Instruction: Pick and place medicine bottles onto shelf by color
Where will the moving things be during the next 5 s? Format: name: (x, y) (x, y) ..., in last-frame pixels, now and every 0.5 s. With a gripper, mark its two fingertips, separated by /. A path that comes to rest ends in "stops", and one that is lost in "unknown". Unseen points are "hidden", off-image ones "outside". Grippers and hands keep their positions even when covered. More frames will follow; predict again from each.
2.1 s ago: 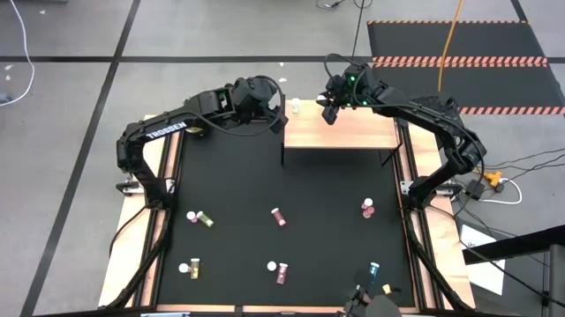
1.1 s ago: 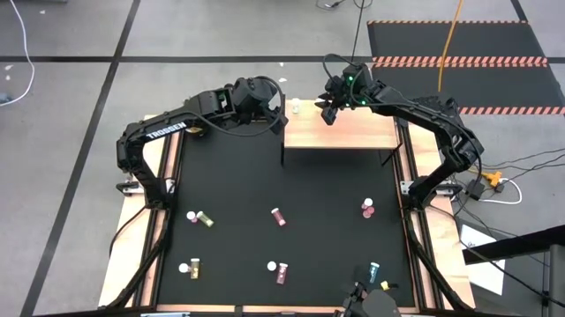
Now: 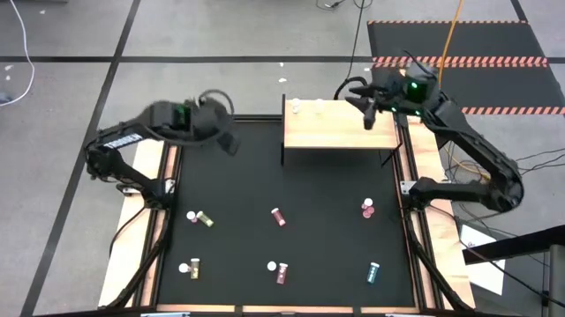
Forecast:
robot's left gripper: (216, 124)/(233, 134) (218, 154)/(235, 161) (208, 177)/(226, 182) (205, 203)/(217, 213) (204, 228)/(213, 234) (186, 249)/(192, 257) (183, 222)/(190, 230) (181, 213)/(194, 227) (182, 213)/(194, 224) (179, 241)/(187, 254) (186, 265)/(189, 273)
robot's right gripper: (346, 98)/(349, 91) (350, 129)/(352, 122) (347, 154)/(347, 147) (336, 143)/(338, 137) (318, 157)/(320, 151) (322, 162)/(323, 155) (322, 163)/(323, 156) (322, 163)/(323, 156) (323, 163)/(324, 156) (333, 157)/(334, 150) (333, 157)/(334, 150)

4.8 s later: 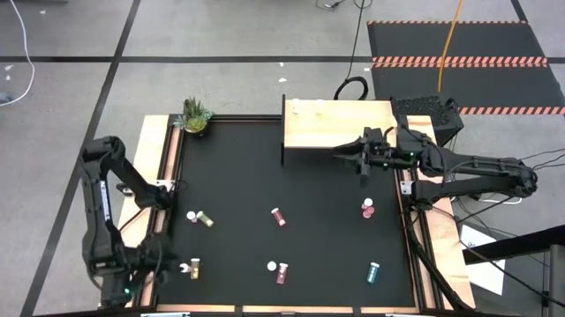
pink bottle with white cap: (192, 217) (192, 217) (192, 217) (193, 215) (193, 215) (193, 216) (200, 216) (202, 216) (202, 216) (203, 210) (237, 186)
robot's left gripper: (181, 257)/(185, 268) (204, 241)/(207, 247) (192, 229)/(200, 240) (187, 214)/(197, 225) (185, 213)/(194, 222) (185, 210)/(196, 219) (188, 210)/(196, 215) (191, 207)/(197, 211) (191, 207)/(197, 211) (201, 203)/(206, 208) (241, 181)/(242, 189)
robot's right gripper: (333, 156)/(334, 149) (333, 164)/(333, 156) (330, 169)/(330, 161) (329, 172)/(330, 164) (330, 172)/(330, 164) (330, 170)/(330, 163) (330, 171)/(330, 163) (330, 173)/(330, 165) (330, 175)/(330, 167) (334, 166)/(333, 160) (309, 157)/(309, 150)

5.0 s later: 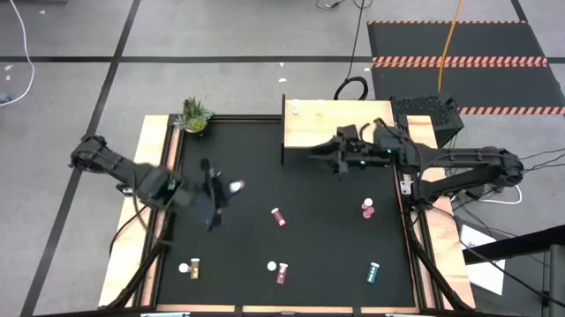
pink bottle with white cap: (237, 186) (277, 148) (286, 137) (283, 129) (285, 132) (286, 132) (288, 125) (308, 115) (334, 104) stops
robot's left gripper: (241, 181)/(242, 189) (282, 138)/(284, 147) (288, 130)/(289, 138) (283, 125)/(285, 132) (287, 130)/(288, 137) (288, 132)/(289, 139) (287, 123)/(290, 132) (262, 89)/(275, 111) (263, 88)/(274, 108) stops
robot's right gripper: (309, 157)/(309, 150) (308, 145)/(308, 135) (294, 142)/(294, 126) (286, 135)/(288, 124) (287, 136)/(287, 127) (287, 139)/(287, 131) (287, 133)/(288, 128) (313, 109)/(315, 104) (333, 109)/(336, 106) (332, 107)/(337, 105) (337, 104)/(341, 102)

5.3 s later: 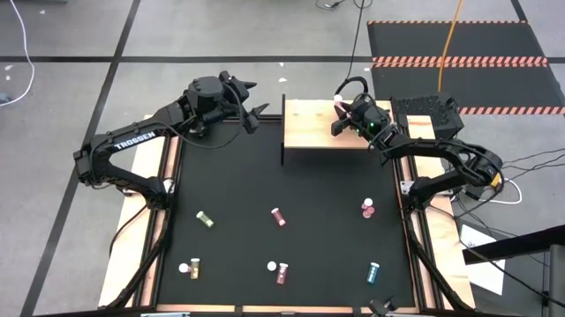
robot's left gripper: (257, 85)/(269, 104) (257, 85)/(269, 104) (257, 86)/(268, 105) (257, 86)/(268, 106) (257, 86)/(268, 106) (257, 88)/(267, 108) (256, 89)/(267, 109) (254, 90)/(266, 109) (240, 86)/(256, 98) (247, 125)/(263, 131) (235, 146)/(250, 157)
robot's right gripper: (335, 106)/(339, 103) (333, 108)/(337, 106) (333, 107)/(337, 105) (333, 108)/(338, 105) (333, 108)/(339, 105) (334, 107)/(340, 102) (334, 102)/(346, 94) (346, 98)/(358, 89) (348, 93)/(360, 79) (341, 131)/(342, 118) (310, 172)/(309, 160)

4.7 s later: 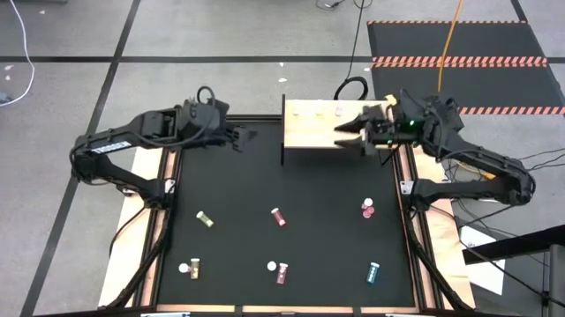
robot's left gripper: (242, 126)/(257, 133) (231, 169)/(244, 185) (225, 186)/(236, 205) (221, 220)/(231, 238) (210, 226)/(223, 241) (209, 229)/(220, 246) (212, 223)/(223, 241) (215, 220)/(226, 236) (215, 219)/(227, 235) stops
robot's right gripper: (334, 143)/(334, 132) (300, 179)/(299, 166) (285, 199)/(288, 185) (275, 239)/(278, 226) (261, 242)/(264, 229) (268, 234)/(273, 224) (334, 223)/(344, 214) (368, 203)/(379, 198) (344, 221)/(352, 216) (320, 240)/(328, 235) (346, 238)/(357, 235)

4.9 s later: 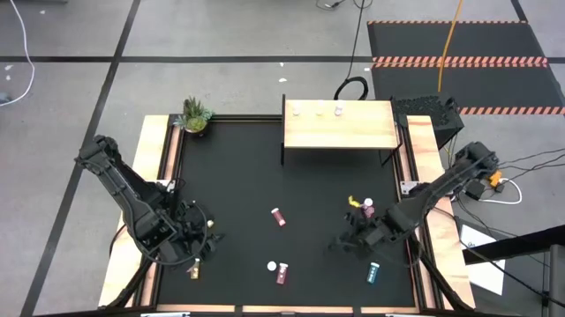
reddish-pink bottle: (368, 212) hidden hidden hidden hidden hidden hidden hidden hidden hidden (347, 221)
robot's left gripper: (214, 216)/(226, 233) (215, 213)/(227, 230) (214, 219)/(227, 234) (218, 226)/(230, 241) (222, 235)/(234, 249) (225, 233)/(237, 248) (227, 230)/(238, 245) (229, 226)/(241, 241) stops
robot's right gripper: (342, 248)/(352, 245) (328, 233)/(337, 229) (292, 265)/(299, 262) (288, 273)/(297, 271) (333, 248)/(342, 242) (371, 209)/(382, 205) (369, 212)/(380, 209) (369, 209)/(377, 206) (368, 212)/(374, 210) (368, 213)/(373, 211) (367, 215)/(371, 214)

